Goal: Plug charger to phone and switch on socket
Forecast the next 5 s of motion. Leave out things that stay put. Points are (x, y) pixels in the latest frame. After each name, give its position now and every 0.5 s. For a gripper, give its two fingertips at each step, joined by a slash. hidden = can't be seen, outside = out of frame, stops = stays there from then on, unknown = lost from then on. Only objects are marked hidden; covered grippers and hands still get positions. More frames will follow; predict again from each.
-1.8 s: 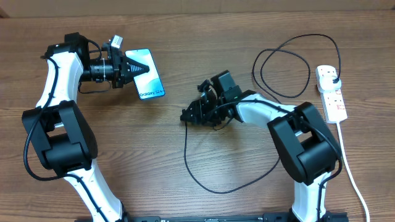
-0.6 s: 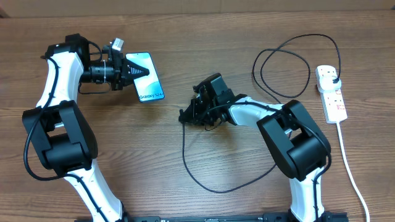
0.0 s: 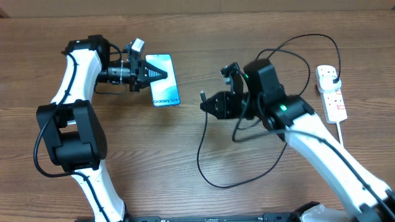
Galaxy smartphone: (163, 80) (178, 76) (176, 63) (183, 54) (186, 54) (188, 55) (191, 55) (193, 56) stops
black charger cable plug: (203, 97) (210, 110) (190, 106) (188, 97) (190, 94) (192, 92) (194, 91) (195, 92) (196, 93) stops
robot's left gripper: (168, 75)/(168, 75) (181, 70)/(181, 70) (180, 57)/(180, 56) (187, 47)/(187, 47) (191, 48)/(191, 48) (193, 49)/(193, 49) (195, 50)/(195, 49) (199, 51)/(199, 51) stops
robot's right gripper: (204, 107)/(204, 107) (208, 120)/(208, 120) (189, 116)/(189, 116) (186, 107)/(186, 107) (188, 103)/(188, 103) (191, 100)/(191, 100) (191, 101)/(191, 101) (191, 101)/(191, 101) (191, 102)/(191, 102) (191, 102)/(191, 102) (191, 107)/(191, 107)

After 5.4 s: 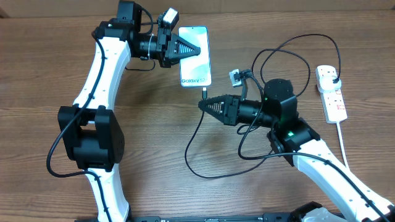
Galaxy smartphone: (195, 56) (199, 58) (202, 59) stops
robot's left gripper: (200, 51)/(200, 50) (204, 52)/(204, 52) (205, 53)/(205, 52) stops

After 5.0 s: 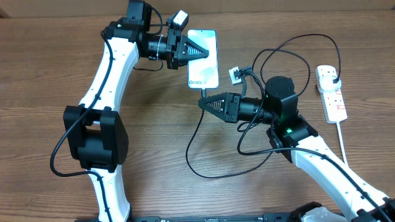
Galaxy smartphone: (203, 59) (205, 59) (207, 59) (203, 58) (194, 56) (189, 56) (189, 56) (189, 56) (189, 56) (192, 58) (198, 61)
black charger cable plug: (204, 93) (206, 94) (207, 95) (204, 94) (197, 92) (193, 90) (193, 90) (193, 90) (193, 90) (195, 92) (200, 95)
robot's left gripper: (208, 54)/(208, 53) (210, 54)/(210, 54) (212, 55)/(212, 55) (212, 55)/(212, 55) (193, 50)/(193, 50) (194, 50)/(194, 50) (194, 51)/(194, 50) (194, 51)/(194, 51) (194, 51)/(194, 51) (195, 52)/(195, 52) (202, 55)/(202, 55)
robot's right gripper: (201, 101)/(201, 101) (201, 101)/(201, 101) (204, 102)/(204, 102) (207, 97)/(208, 97) (233, 79)/(237, 81) (250, 74)/(255, 84) stops

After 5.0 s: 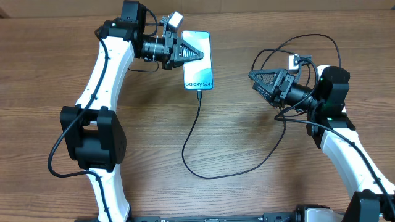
Galaxy smartphone: (197, 60) (201, 65) (203, 69) (202, 70) (201, 72) (198, 75) (195, 79) (193, 90) (188, 91) (185, 91) (184, 93)
black charger cable plug: (199, 95) (202, 99) (203, 103) (202, 104) (201, 105) (198, 108) (196, 111) (193, 117) (188, 117) stops
robot's left gripper: (202, 55)/(202, 55) (206, 59)/(206, 59) (208, 64)/(208, 64) (207, 67)/(207, 66) (206, 68)/(206, 67) (205, 70)/(205, 70) (198, 75)/(198, 75) (198, 87)/(198, 87) (191, 88)/(191, 88) (188, 88)/(188, 88) (187, 89)/(187, 89)
robot's right gripper: (250, 74)/(254, 84) (250, 77)/(254, 85) (248, 96)/(257, 104) (258, 100)/(269, 107) (278, 95)/(279, 95) (300, 93)/(300, 93) stops

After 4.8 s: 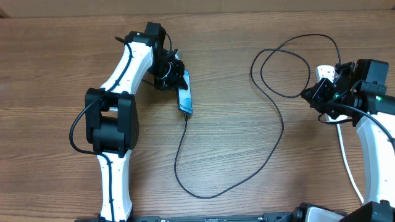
Galaxy smartphone: (184, 91) (183, 96) (180, 99) (177, 103) stops
black charger cable plug: (186, 116) (185, 120) (182, 124) (179, 127) stops
robot's left gripper: (187, 88)/(187, 88) (185, 92)/(185, 92) (181, 97)/(185, 96) (170, 102)/(182, 99) (163, 104)/(179, 100) (152, 65)/(168, 61) (143, 47)/(173, 41) stops
robot's right gripper: (303, 94)/(303, 94) (303, 94)/(303, 94) (303, 95)/(304, 95) (304, 95)/(304, 95) (304, 95)/(305, 96) (331, 90)/(331, 90) (365, 93)/(365, 93) (359, 92)/(359, 92) (346, 92)/(346, 92) (340, 91)/(340, 91) (340, 92)/(340, 92)

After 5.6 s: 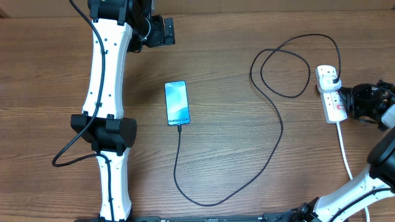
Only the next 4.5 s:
robot's right gripper: (339, 91)/(339, 91) (339, 92)/(339, 92) (338, 91)/(338, 91) (335, 93)/(335, 93) (372, 95)/(372, 95) (322, 80)/(339, 87) (311, 95)/(337, 103) (286, 93)/(320, 85) (272, 121)/(305, 111) (268, 129)/(299, 119)

